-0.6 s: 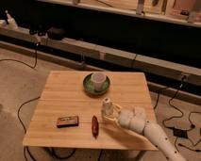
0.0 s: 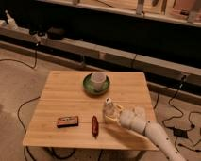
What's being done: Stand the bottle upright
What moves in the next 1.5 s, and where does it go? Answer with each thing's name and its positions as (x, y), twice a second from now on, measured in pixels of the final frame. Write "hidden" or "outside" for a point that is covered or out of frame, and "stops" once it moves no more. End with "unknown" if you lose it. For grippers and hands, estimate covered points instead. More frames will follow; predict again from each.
clear plastic bottle: (109, 110) (109, 111) (107, 115) (108, 114)

